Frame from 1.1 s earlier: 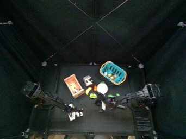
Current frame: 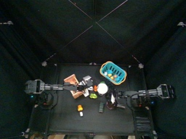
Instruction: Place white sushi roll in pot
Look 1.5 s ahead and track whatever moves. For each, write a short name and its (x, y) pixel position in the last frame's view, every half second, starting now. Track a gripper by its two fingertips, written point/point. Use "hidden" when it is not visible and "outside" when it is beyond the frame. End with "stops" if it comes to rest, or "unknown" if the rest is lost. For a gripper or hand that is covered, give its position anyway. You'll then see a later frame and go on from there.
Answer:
left gripper: (92, 89)/(89, 84) (97, 92)/(91, 85) stops
right gripper: (107, 95)/(106, 98) (113, 96)/(112, 99) stops

